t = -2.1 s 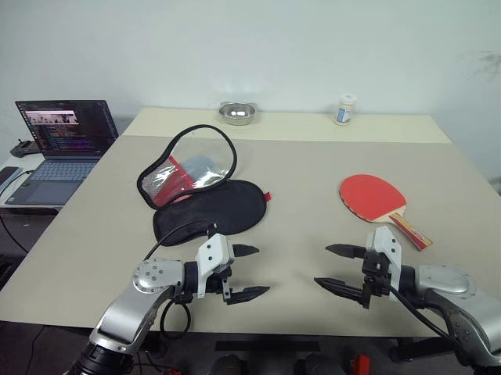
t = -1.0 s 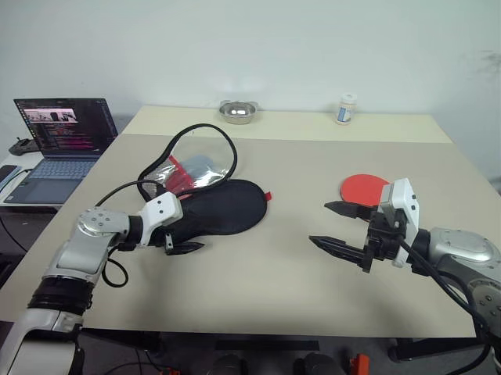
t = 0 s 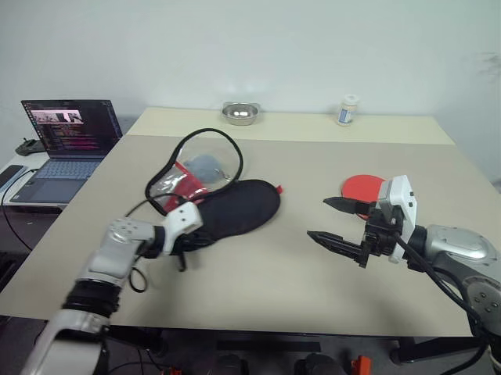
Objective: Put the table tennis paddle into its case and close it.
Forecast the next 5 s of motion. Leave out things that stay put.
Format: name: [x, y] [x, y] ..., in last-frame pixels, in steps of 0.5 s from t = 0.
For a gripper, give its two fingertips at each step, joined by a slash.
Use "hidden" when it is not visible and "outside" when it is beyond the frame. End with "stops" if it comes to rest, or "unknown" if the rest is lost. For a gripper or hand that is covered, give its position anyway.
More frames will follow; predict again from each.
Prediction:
red table tennis paddle: [380, 205] [386, 207] [381, 205] [377, 204] [372, 203] stops
red and black paddle case: [211, 189] [246, 194] [250, 200] [245, 200] [242, 200] [237, 199] [250, 208] [272, 223] stops
blue plush zipper keychain: [205, 169] [232, 172] [229, 173] [224, 173] [220, 174] [215, 175] [218, 178] [224, 184] stops
left gripper: [213, 237]/[216, 241] [267, 241]/[271, 247] [278, 233]/[289, 252] [250, 219]/[258, 244] [236, 207]/[240, 237] [240, 205]/[245, 235] [248, 209]/[253, 240] [259, 216]/[263, 249] [262, 218]/[265, 251] stops
right gripper: [323, 201]/[306, 232] [337, 210]/[322, 241] [337, 210]/[322, 241] [314, 224]/[295, 245] [288, 236]/[268, 249] [276, 230]/[265, 241] [297, 230]/[295, 236] [327, 229]/[325, 233] [345, 224]/[337, 228] [385, 216]/[366, 222] [414, 211]/[388, 218]

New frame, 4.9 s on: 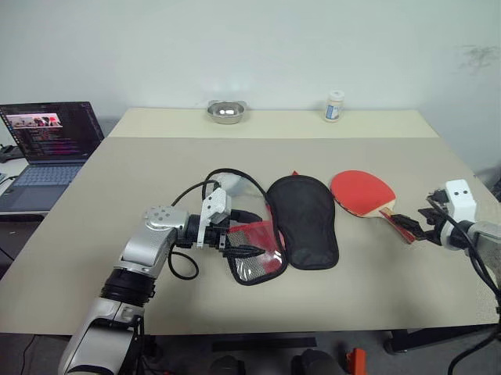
red table tennis paddle: [370, 201] [370, 201] [364, 198] [360, 194] [303, 186] [304, 200] [302, 208] [302, 208] [310, 210] stops
red and black paddle case: [275, 225] [275, 225] [270, 224] [275, 223] [275, 223] [275, 223] [275, 223] [275, 221] [294, 215] [309, 214] [308, 219]
blue plush zipper keychain: [227, 184] [227, 184] [223, 185] [227, 183] [228, 182] [228, 182] [226, 182] [226, 182] [235, 181] stops
left gripper: [263, 219]/[266, 252] [262, 218]/[265, 250] [261, 216]/[264, 248] [260, 219]/[264, 251] [263, 218]/[266, 250] [260, 212]/[264, 244] [245, 189]/[250, 222] [227, 179]/[237, 208] [236, 184]/[248, 209] [273, 188]/[284, 211] [286, 199]/[297, 223]
right gripper: [417, 210]/[390, 216] [402, 213]/[379, 223] [387, 209]/[373, 218] [370, 213]/[366, 217] [308, 215]/[304, 218] [312, 225]/[307, 228] [308, 226]/[302, 229] [315, 218]/[290, 225] [334, 202]/[314, 225] [350, 192]/[332, 224] [356, 196]/[333, 221]

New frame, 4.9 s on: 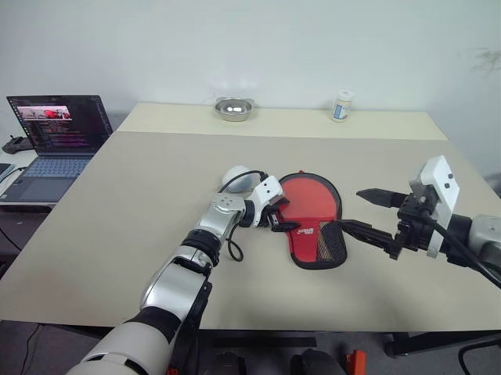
red table tennis paddle: [311, 209] [309, 209] [308, 209] [307, 209] [296, 219] [285, 236] [279, 248] stops
red and black paddle case: [308, 219] [308, 219] [308, 219] [307, 218] [297, 229] [286, 248] [280, 260] stops
blue plush zipper keychain: [238, 179] [238, 179] [238, 179] [237, 180] [233, 184] [231, 189] [230, 193] stops
left gripper: [290, 202]/[301, 225] [270, 188]/[279, 215] [258, 184]/[268, 211] [253, 184]/[264, 211] [248, 194]/[257, 223] [245, 210]/[250, 241] [244, 221]/[246, 254] [243, 216]/[247, 248] [230, 194]/[242, 219] [222, 176]/[241, 196] [233, 186]/[246, 202]
right gripper: [355, 193]/[333, 221] [358, 207]/[333, 221] [348, 215]/[325, 225] [338, 218]/[321, 228] [314, 236]/[309, 240] [301, 257]/[296, 261] [294, 269]/[290, 274] [318, 261]/[306, 284] [287, 229]/[268, 252] [282, 231]/[263, 254] [283, 230]/[265, 252]

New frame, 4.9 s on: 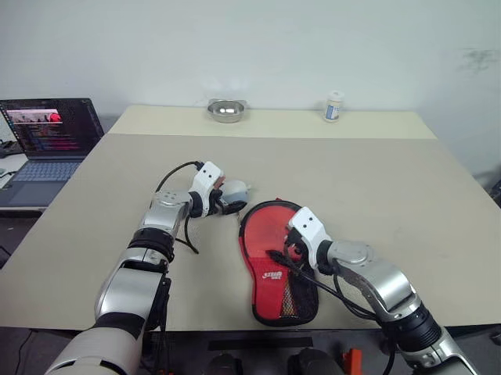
blue plush zipper keychain: [232, 194] [236, 194] [255, 188] [319, 177] [343, 192] [345, 200] [340, 200] stops
left gripper: [233, 185]/[247, 203] [233, 191]/[240, 197] [256, 184]/[261, 190] [319, 175]/[325, 181] [342, 190]/[346, 196] [350, 192]/[359, 206] [340, 165]/[355, 183] [323, 167]/[339, 188] [307, 198]/[319, 224] [299, 218]/[308, 246] [301, 219]/[309, 247]
right gripper: [283, 230]/[265, 252] [281, 231]/[262, 253] [283, 232]/[265, 254] [285, 237]/[266, 260] [285, 239]/[266, 262] [284, 239]/[266, 262] [294, 239]/[275, 263] [318, 226]/[297, 248] [348, 202]/[324, 221] [362, 183]/[336, 197] [350, 183]/[332, 193]

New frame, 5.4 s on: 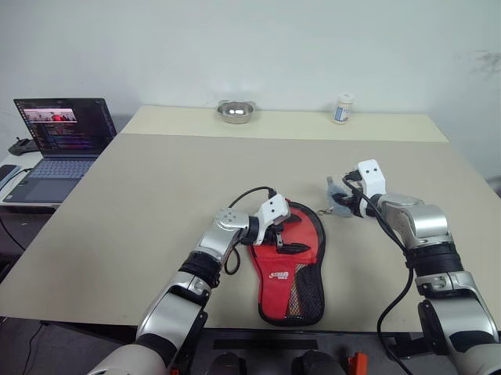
red table tennis paddle: [287, 248] [292, 250] [298, 260] [298, 272] [297, 272] [295, 273] [294, 269] [293, 264] [291, 256] [286, 251] [283, 250]
red and black paddle case: [288, 262] [292, 263] [295, 273] [292, 286] [291, 286] [290, 288] [290, 283] [291, 278] [290, 270] [285, 264] [283, 263]
blue plush zipper keychain: [341, 199] [360, 229] [376, 287] [378, 316] [377, 295] [380, 284] [377, 281] [374, 277] [371, 273] [366, 272] [364, 272]
left gripper: [302, 220]/[311, 248] [305, 220]/[315, 247] [309, 223]/[320, 250] [310, 224]/[321, 251] [306, 221]/[315, 248] [299, 214]/[305, 244] [284, 217]/[286, 251] [277, 225]/[278, 259] [274, 229]/[275, 263] [280, 230]/[281, 264] [290, 230]/[291, 264]
right gripper: [341, 190]/[332, 197] [359, 220]/[351, 226] [375, 278]/[365, 286] [378, 305]/[366, 322] [373, 261]/[353, 286] [356, 220]/[334, 232] [340, 222]/[323, 232] [331, 220]/[321, 227] [320, 214]/[315, 218] [308, 207]/[303, 212] [301, 191]/[287, 204]

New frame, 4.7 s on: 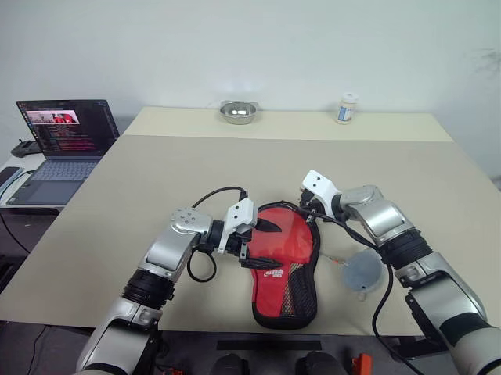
red table tennis paddle: [283, 250] [283, 250] [287, 250] [288, 250] [287, 250] [287, 250] [294, 252] stops
red and black paddle case: [283, 263] [283, 263] [286, 264] [287, 264] [287, 264] [287, 264] [293, 266] stops
blue plush zipper keychain: [364, 272] [365, 272] [368, 275] [368, 274] [365, 269] [365, 272] [364, 312] [359, 370] [355, 365] [341, 361] [328, 358]
left gripper: [283, 230]/[283, 265] [294, 230]/[297, 264] [302, 226]/[304, 258] [304, 227]/[306, 258] [304, 227]/[305, 258] [305, 228]/[306, 259] [310, 231]/[312, 261] [312, 233]/[315, 263] [316, 234]/[319, 264] [297, 232]/[302, 263] [278, 231]/[286, 262]
right gripper: [304, 207]/[299, 212] [299, 180]/[279, 198] [352, 203]/[333, 228] [370, 239]/[355, 266] [368, 258]/[358, 273] [373, 272]/[366, 280] [374, 311]/[368, 321] [368, 363]/[362, 373] [362, 355]/[356, 371] [366, 300]/[356, 319] [371, 246]/[356, 266]

